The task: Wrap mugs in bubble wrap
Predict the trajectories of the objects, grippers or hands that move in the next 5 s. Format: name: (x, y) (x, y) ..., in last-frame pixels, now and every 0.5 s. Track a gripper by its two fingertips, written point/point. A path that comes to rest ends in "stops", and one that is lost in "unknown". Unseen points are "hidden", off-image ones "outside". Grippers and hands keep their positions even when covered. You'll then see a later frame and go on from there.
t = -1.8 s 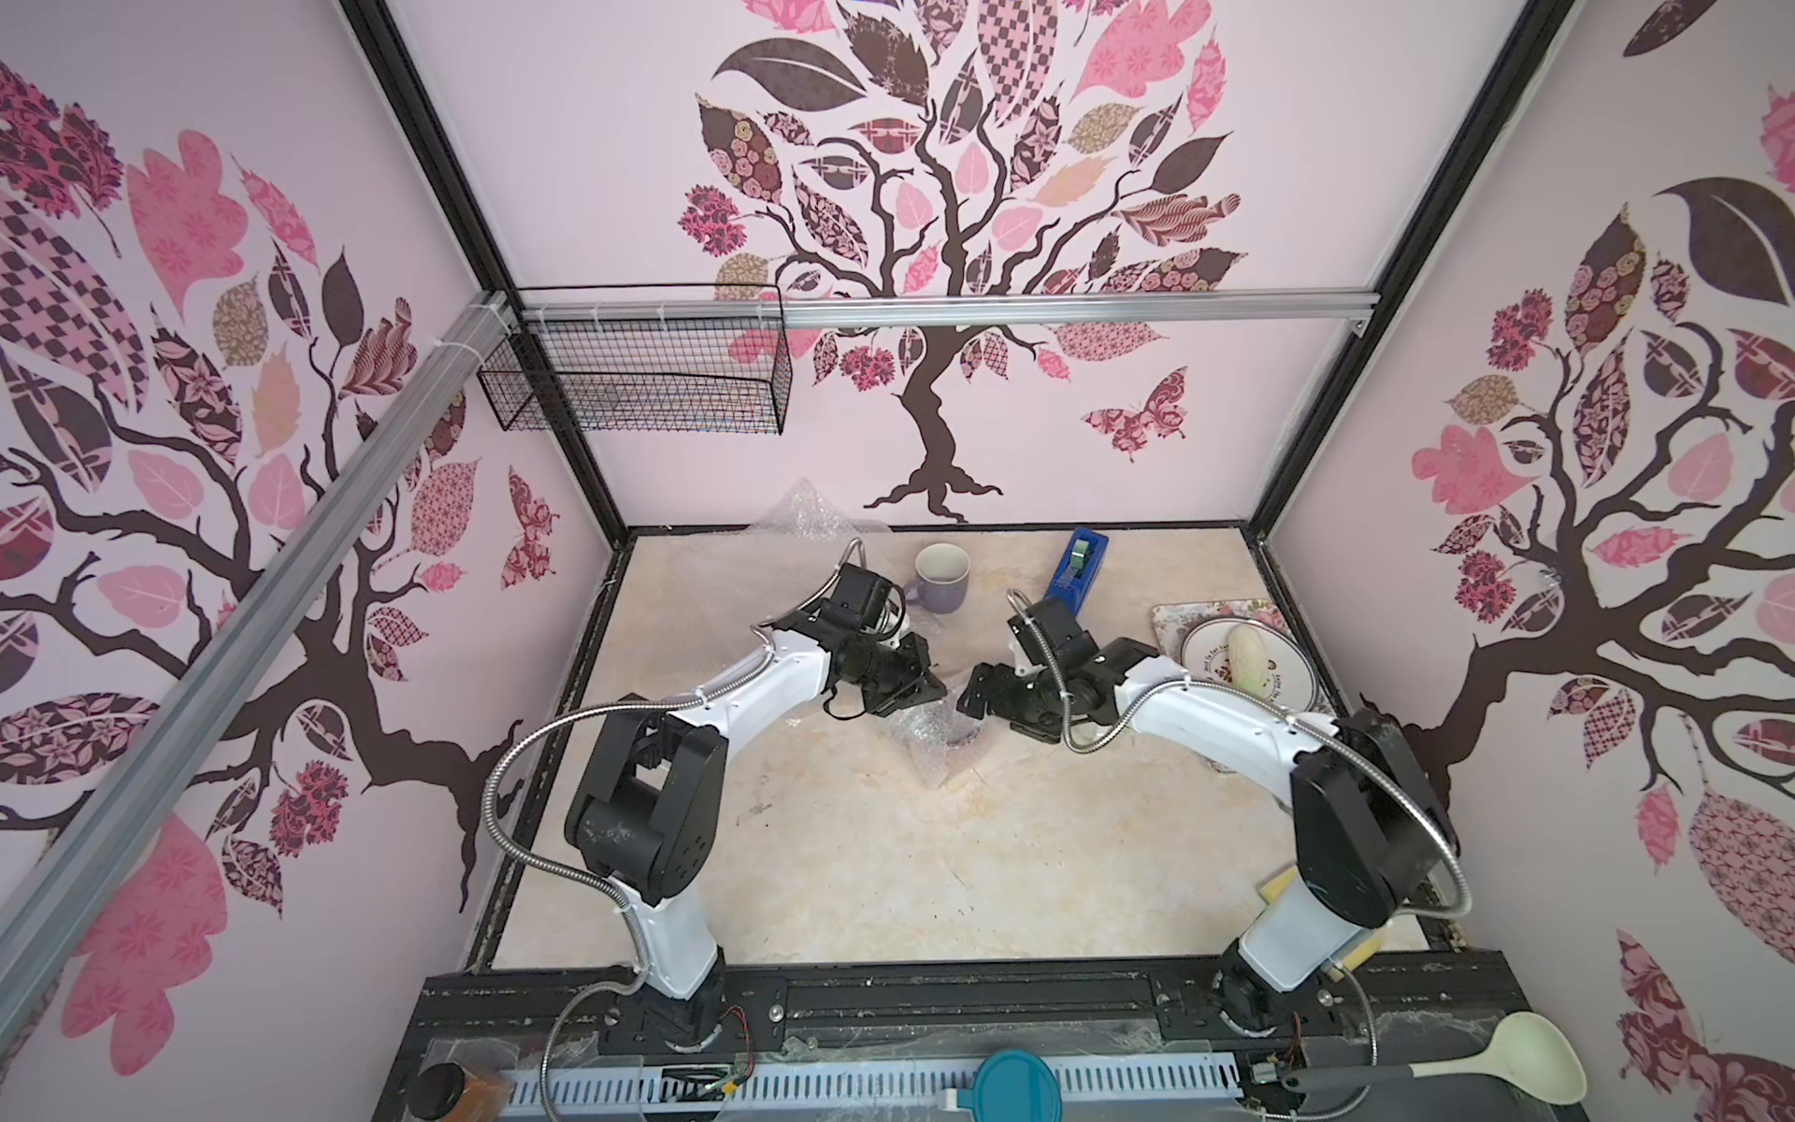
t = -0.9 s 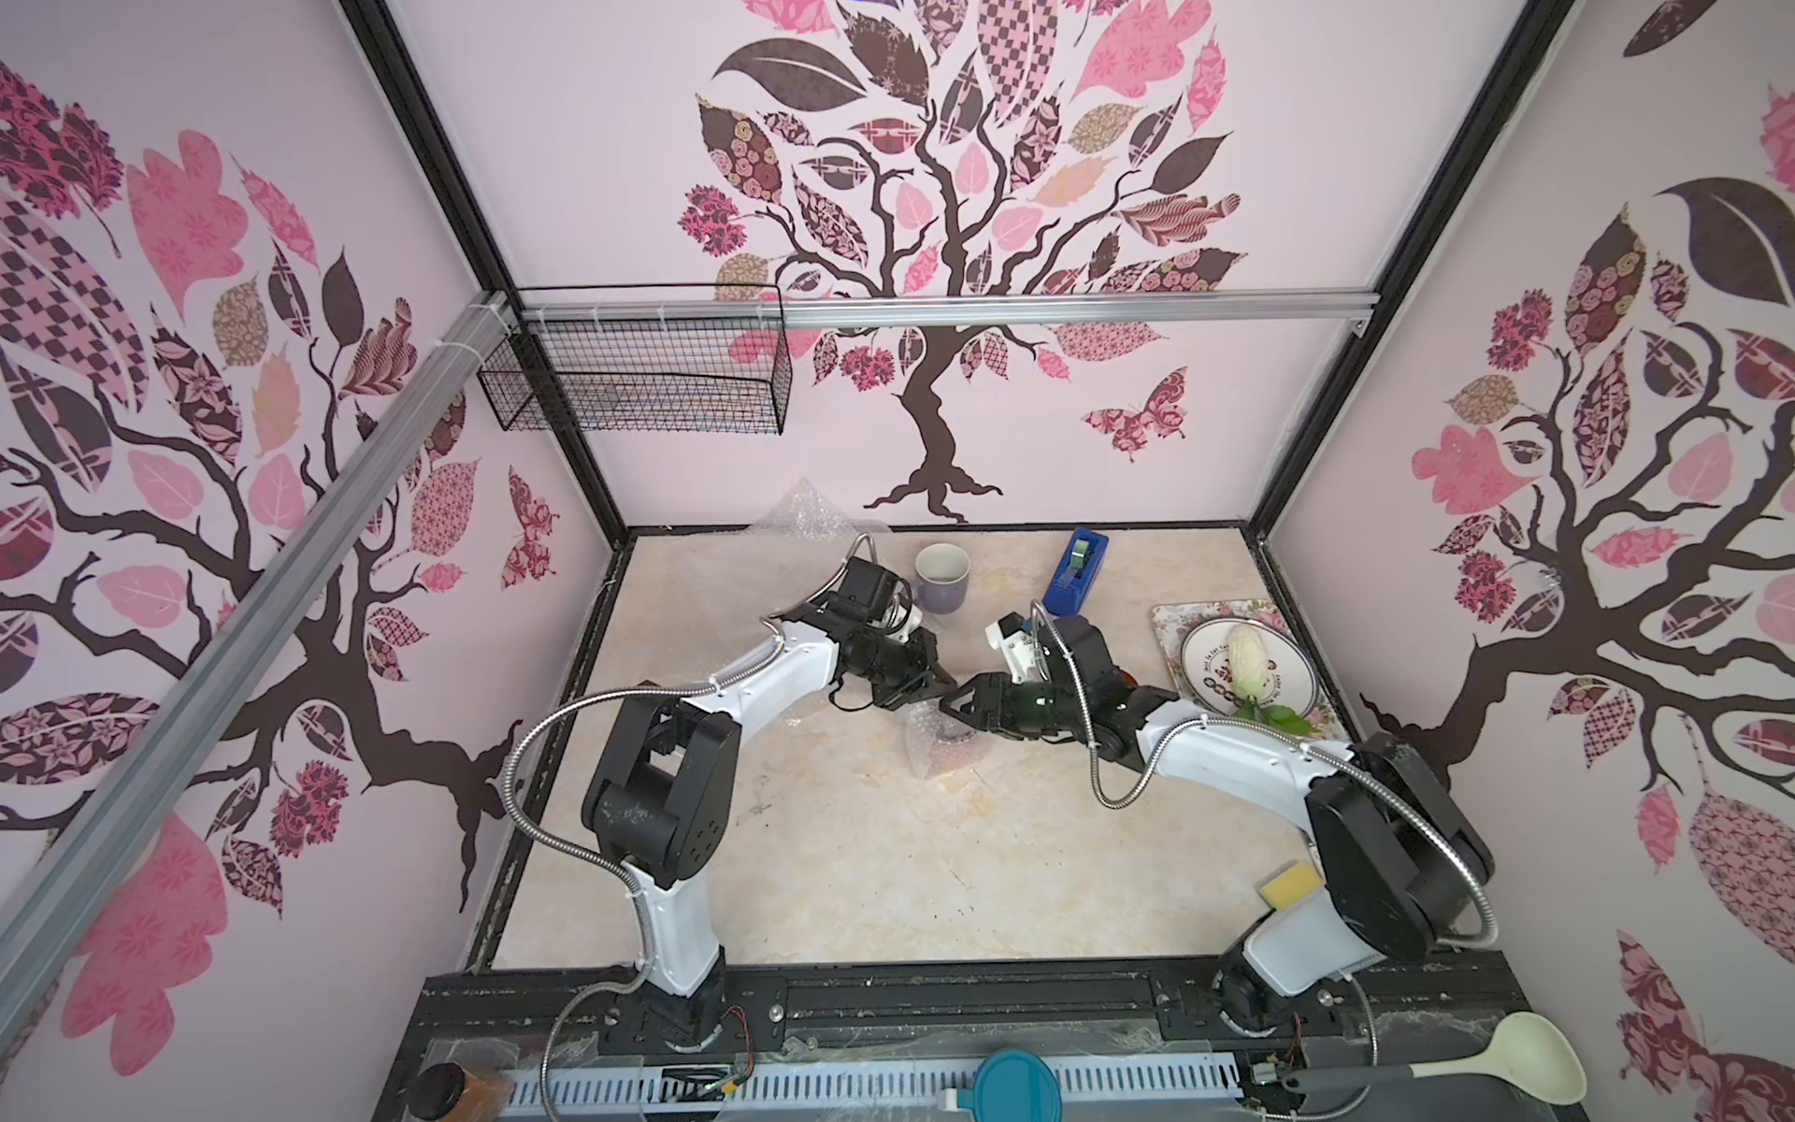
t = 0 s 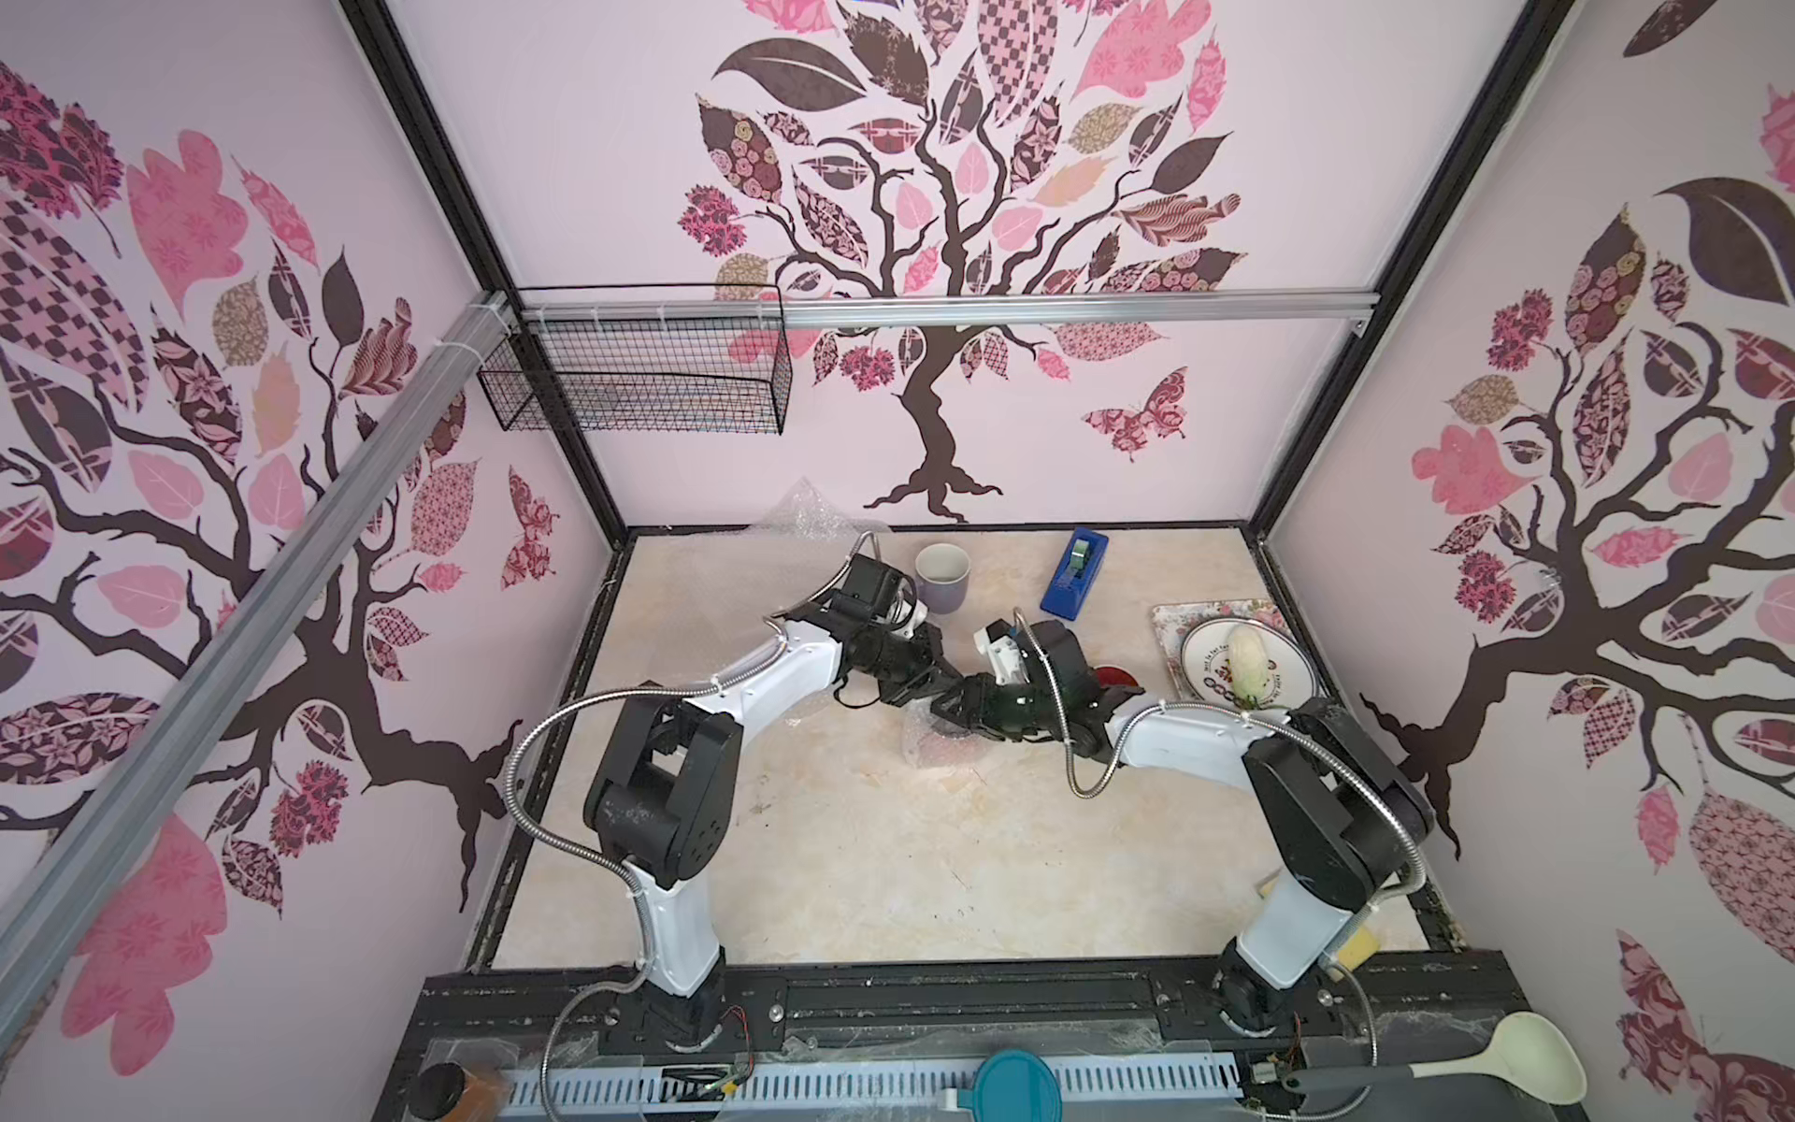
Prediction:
bubble-wrapped pink mug: (948, 735) (953, 730) (963, 720) (967, 718) (970, 720) (970, 728) (973, 730) stops
left gripper: (945, 696)/(959, 682) (929, 680)/(947, 663) (893, 651)/(920, 627) (916, 686)/(941, 669) (927, 711)/(948, 700) (942, 722)/(959, 713) (945, 724)/(962, 715) (945, 724)/(962, 715) (945, 724)/(962, 716) (946, 723)/(962, 714) (951, 709)/(965, 698)
right gripper: (934, 715)/(931, 704) (949, 715)/(943, 702) (967, 720)/(959, 704) (973, 721)/(964, 706) (975, 723)/(967, 709) (974, 719)/(965, 703) (1005, 693)/(994, 677) (996, 696)/(988, 682) (999, 707)/(990, 693) (1001, 714)/(993, 701) (1013, 733)/(1004, 722)

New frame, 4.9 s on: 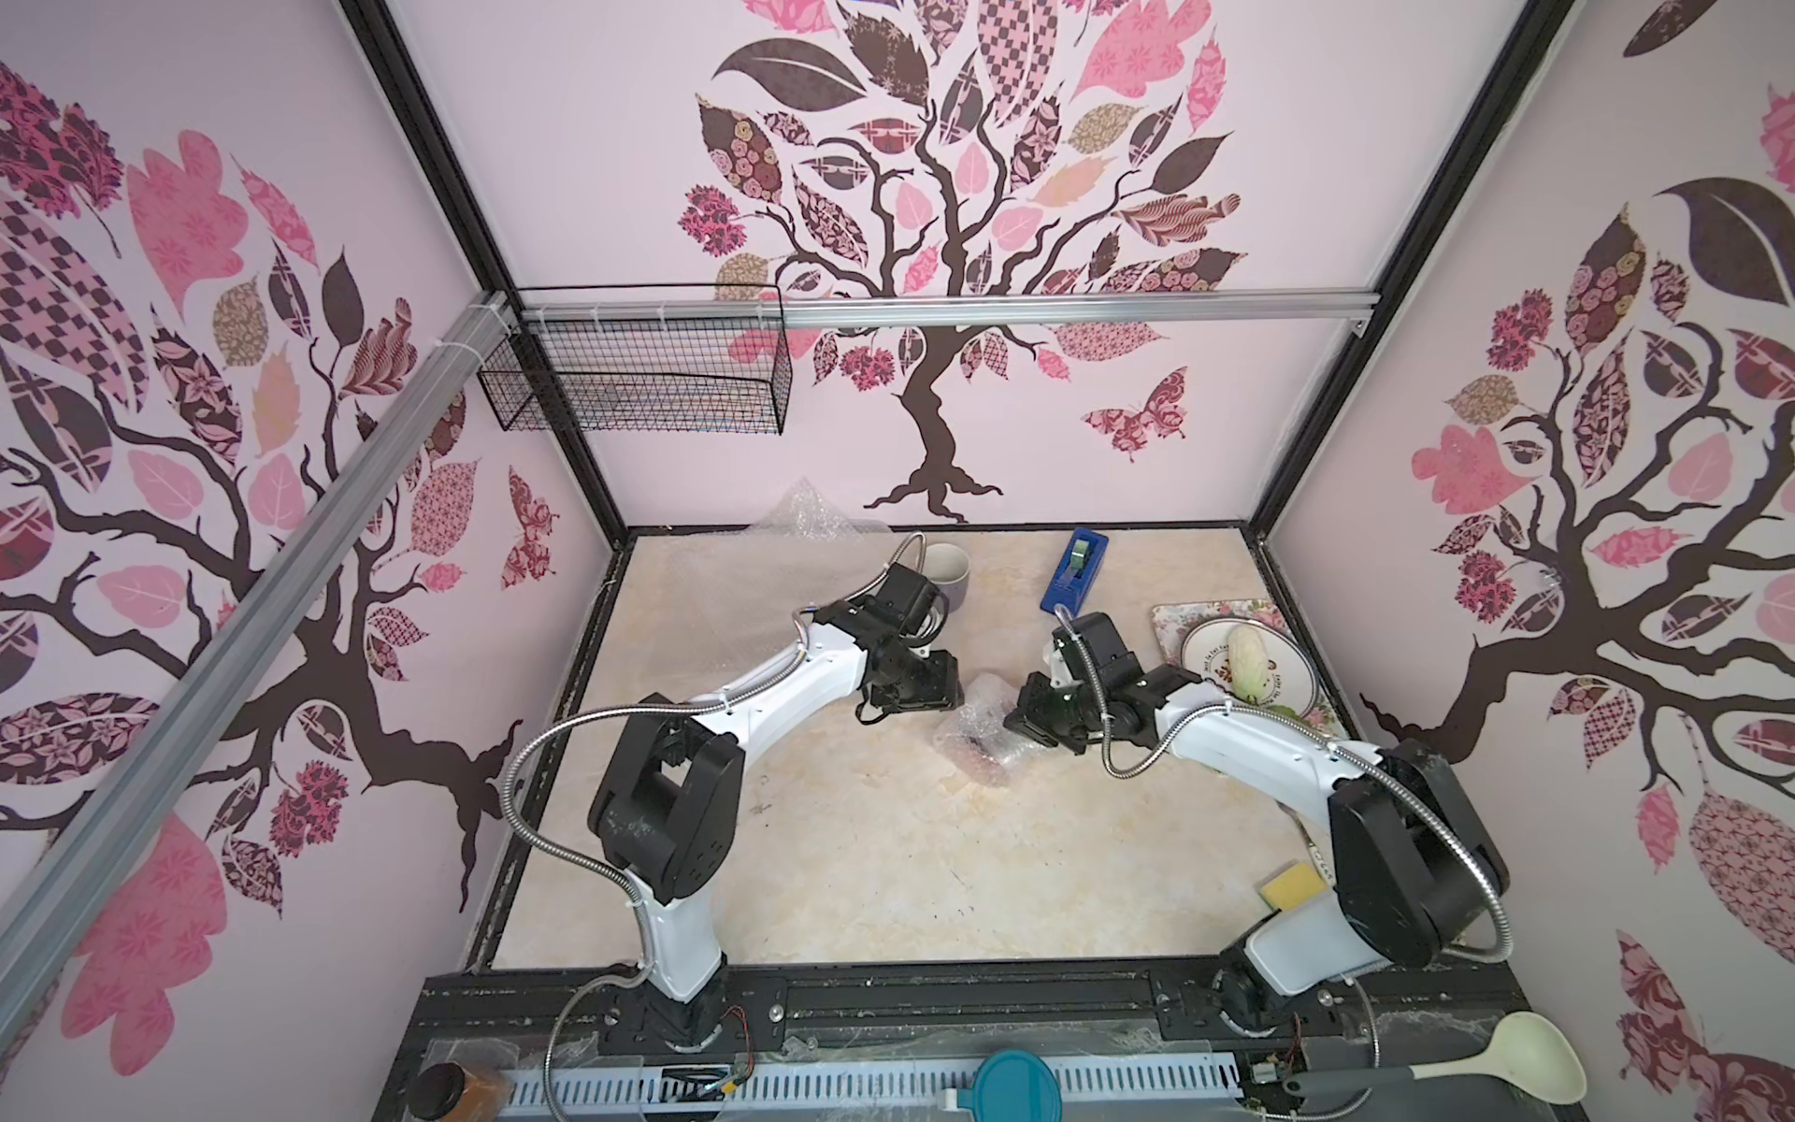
bubble-wrapped pink mug: (984, 735) (986, 737) (989, 739) (990, 743) (990, 746) (990, 749) (943, 719) (891, 706) stops
left gripper: (948, 710)/(962, 698) (964, 706)/(978, 694) (974, 707)/(988, 698) (982, 715)/(996, 707) (982, 721)/(996, 712) (976, 732)/(993, 721) (922, 716)/(937, 709) (867, 710)/(883, 705) stops
right gripper: (1013, 732)/(1004, 721) (1013, 738)/(1004, 727) (1013, 742)/(1004, 731) (1013, 743)/(1004, 732) (1013, 746)/(1004, 735) (1013, 746)/(1004, 735) (1026, 669)/(1016, 658) (1072, 582)/(1063, 568) stops

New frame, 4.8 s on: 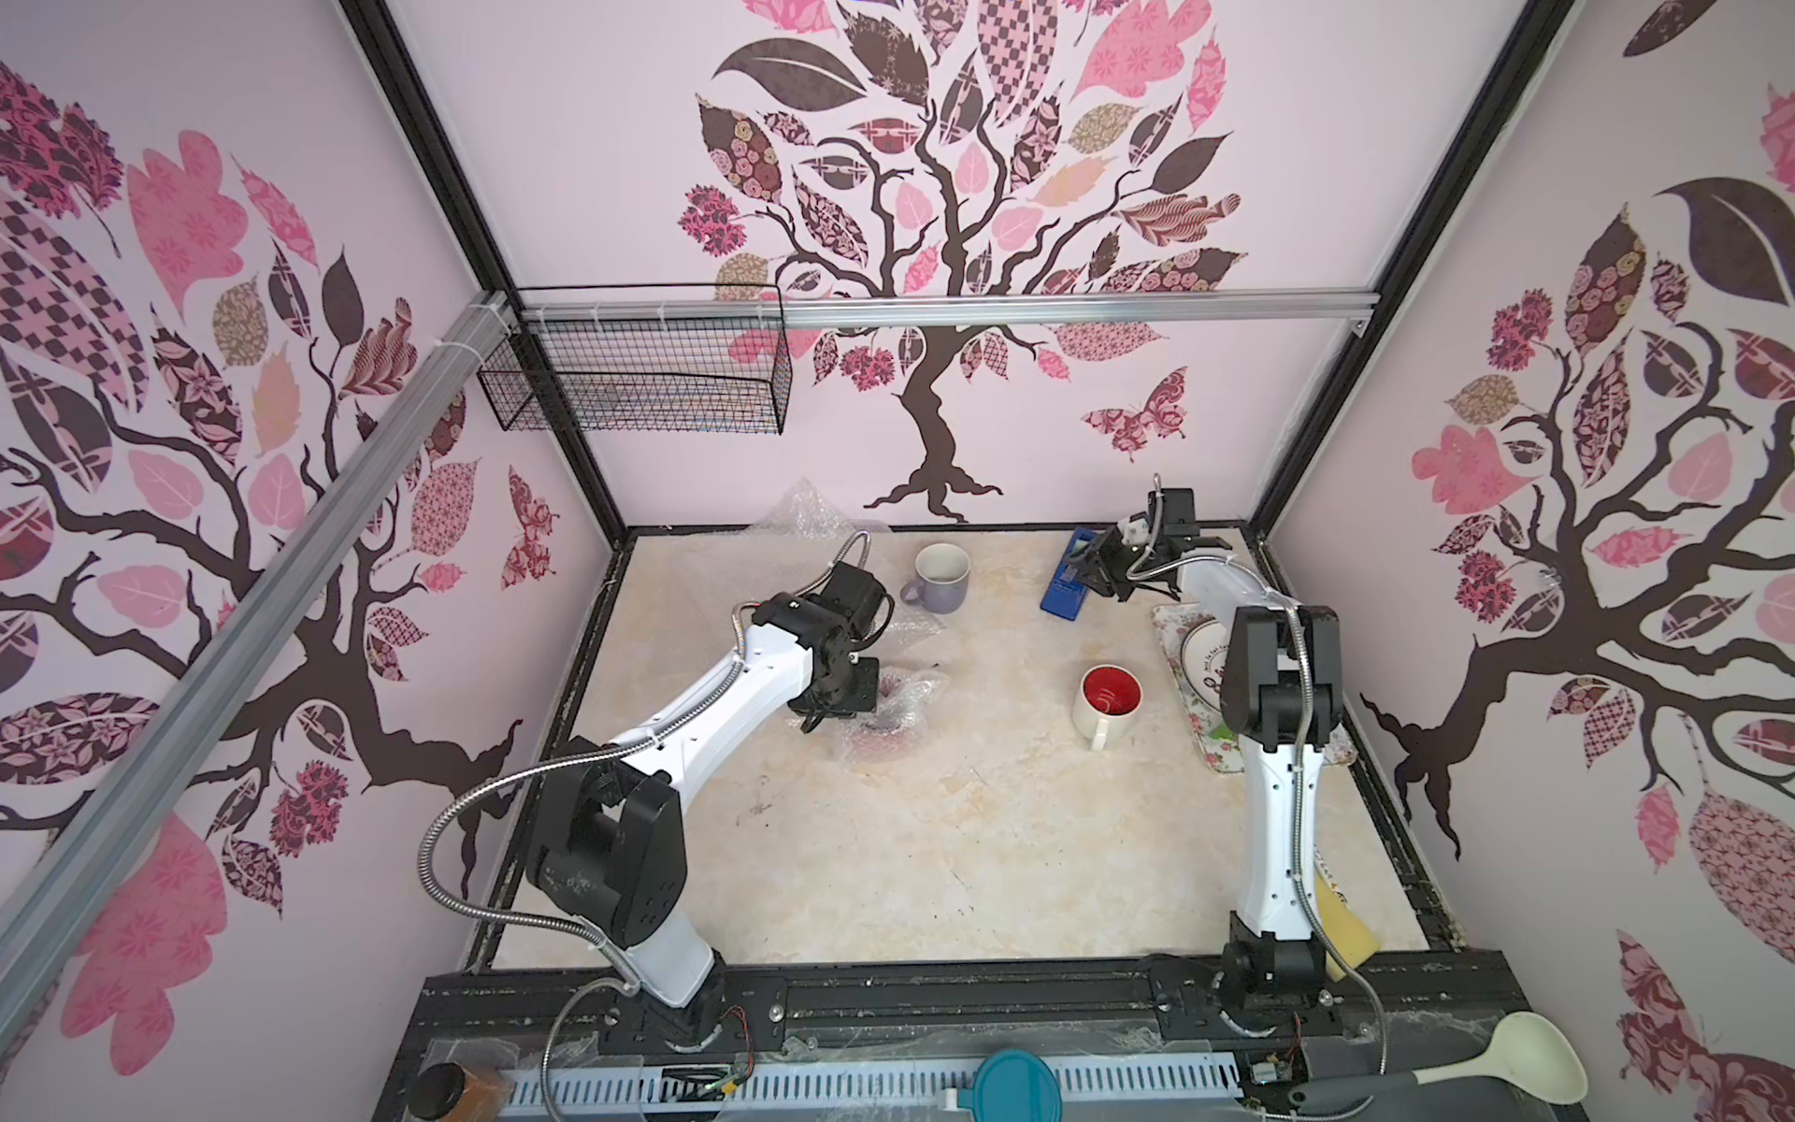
bubble-wrapped pink mug: (881, 712) (883, 710) (883, 710) (882, 718) (880, 733) (878, 741) stops
left gripper: (855, 715)/(872, 710) (853, 715)/(870, 708) (851, 717)/(868, 708) (849, 725)/(866, 716) (846, 738)/(863, 730) (844, 746)/(861, 738) stops
right gripper: (1071, 581)/(1069, 567) (1069, 579)/(1065, 565) (1069, 569)/(1063, 557) (1066, 552)/(1061, 541) (1057, 548)/(1051, 538) (1041, 572)/(1035, 564) (1059, 612)/(1053, 604) (1059, 626)/(1053, 617) (1063, 634)/(1057, 626) (1060, 630)/(1054, 622) (1036, 642)/(1031, 633)

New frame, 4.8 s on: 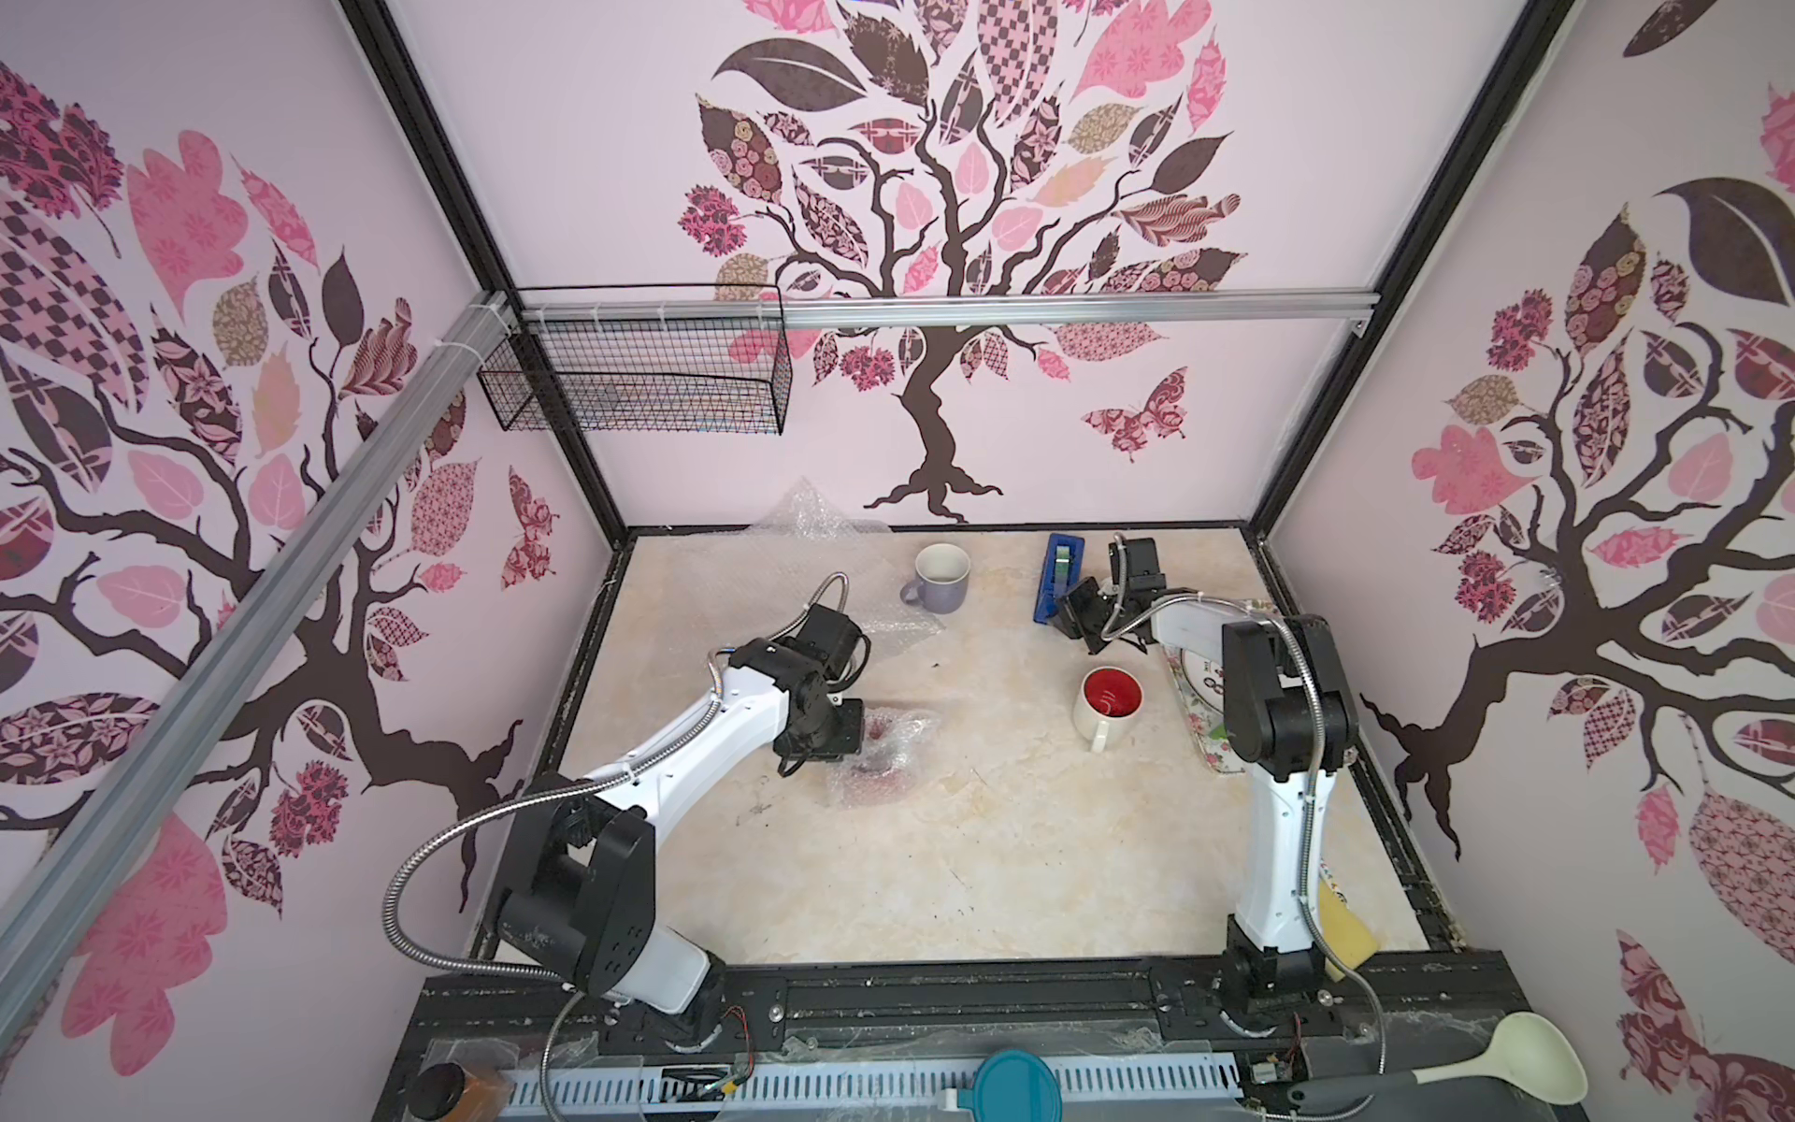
right gripper: (1057, 628)/(1052, 620) (1004, 662)/(999, 654) (951, 696)/(947, 687) (897, 729)/(895, 721) (875, 744)/(872, 738) stops

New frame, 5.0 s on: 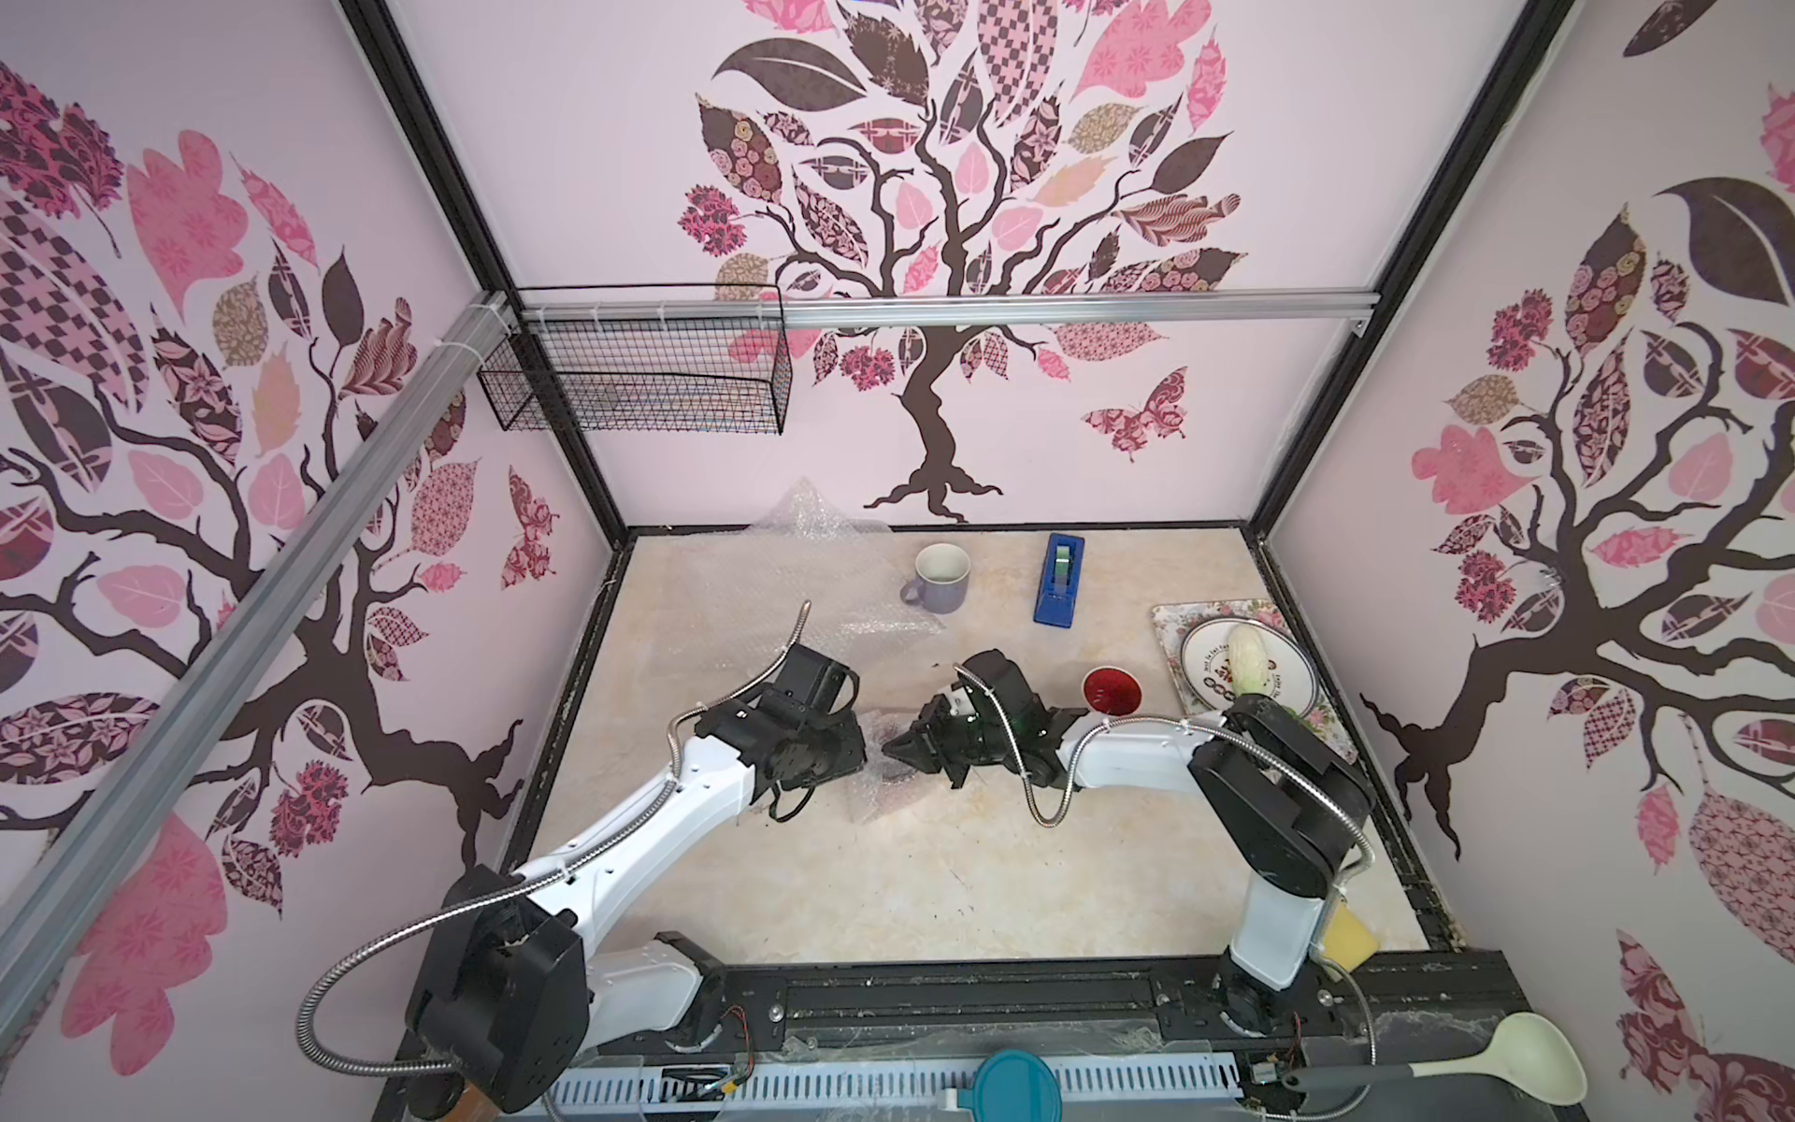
left gripper: (847, 774)/(864, 760) (847, 743)/(861, 732) (873, 757)/(889, 743) (879, 754)/(896, 742) (878, 751)/(895, 740) (878, 752)/(895, 741) (881, 740)/(895, 729) stops

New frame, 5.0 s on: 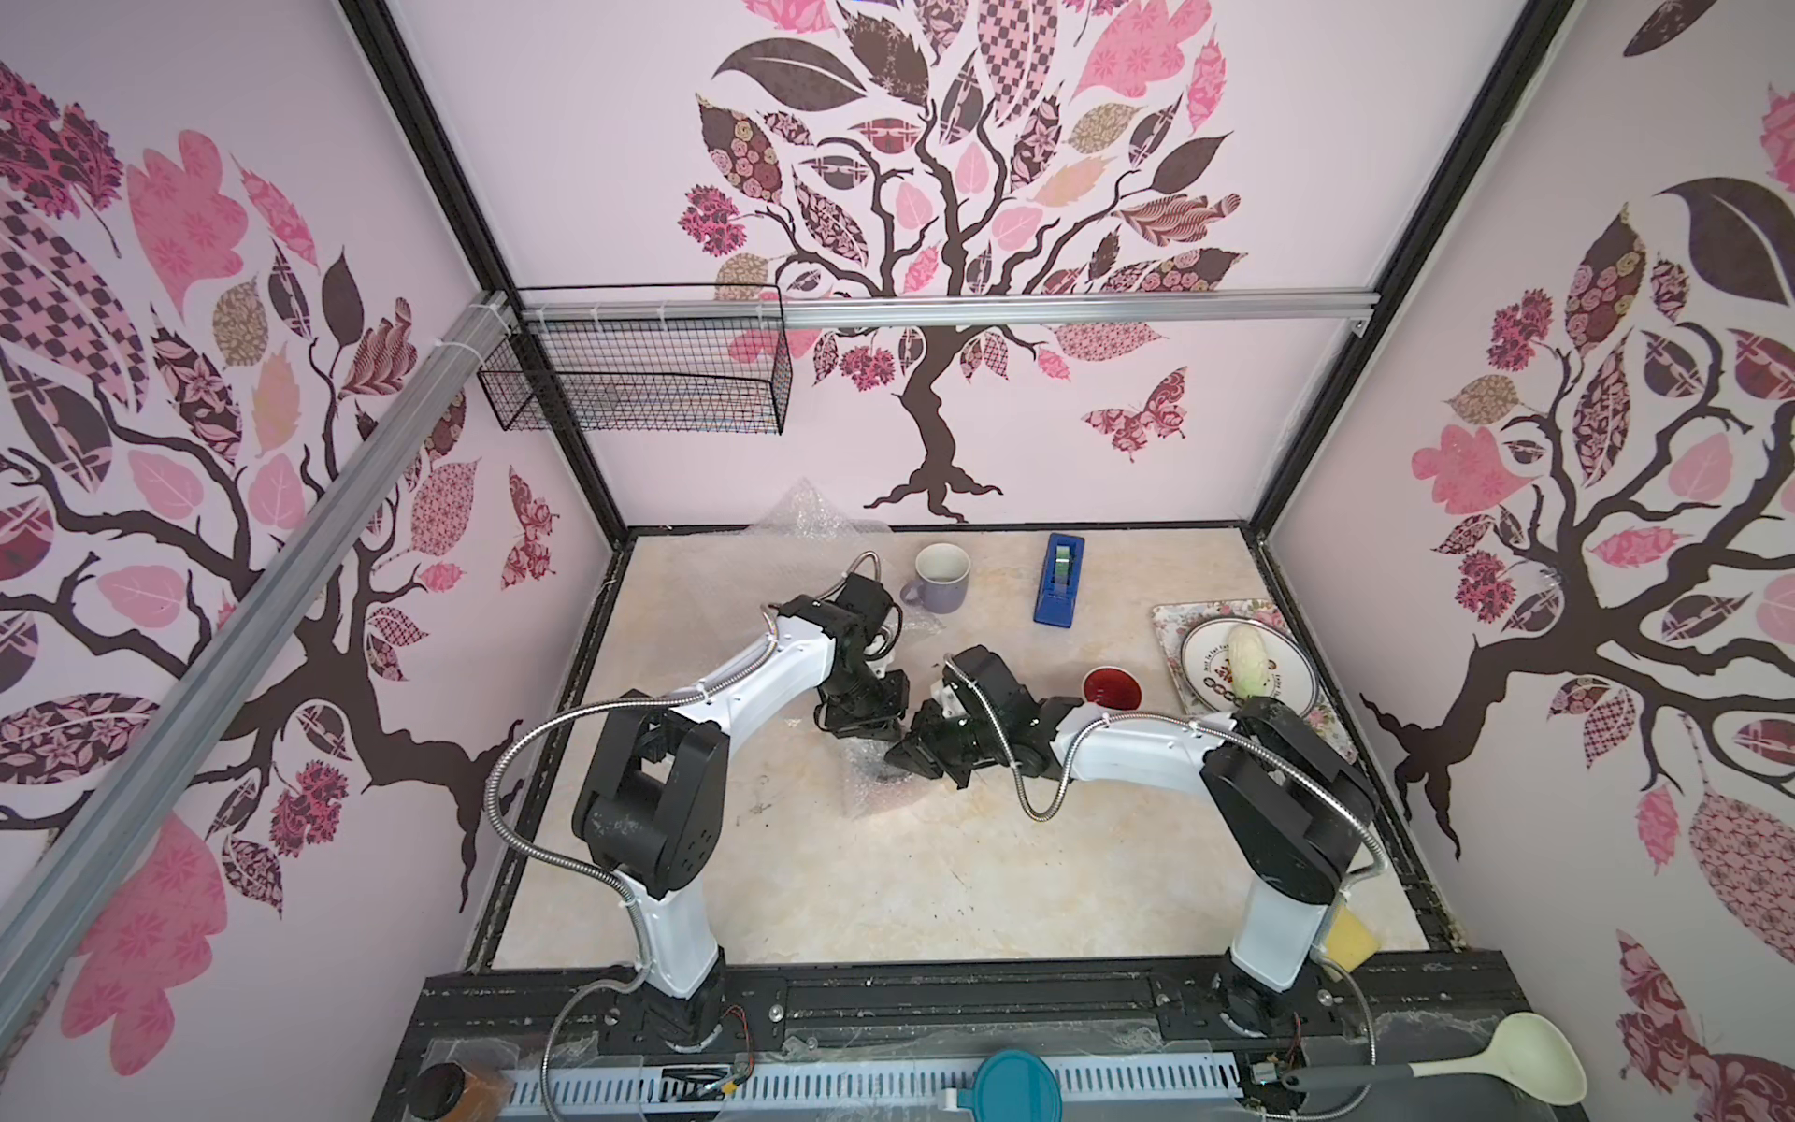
left gripper: (889, 741)/(906, 726) (886, 707)/(903, 698) (886, 718)/(903, 710) (878, 739)/(899, 725) (869, 760)/(895, 741) (855, 785)/(889, 760) (895, 783)/(895, 746) (899, 780)/(892, 739) stops
right gripper: (883, 763)/(881, 755) (883, 763)/(881, 755) (883, 763)/(881, 755) (883, 763)/(881, 755) (883, 763)/(881, 755) (883, 763)/(881, 755) (883, 763)/(881, 755) (888, 768)/(878, 748) (903, 766)/(883, 738) (917, 754)/(893, 725) (912, 725)/(904, 714)

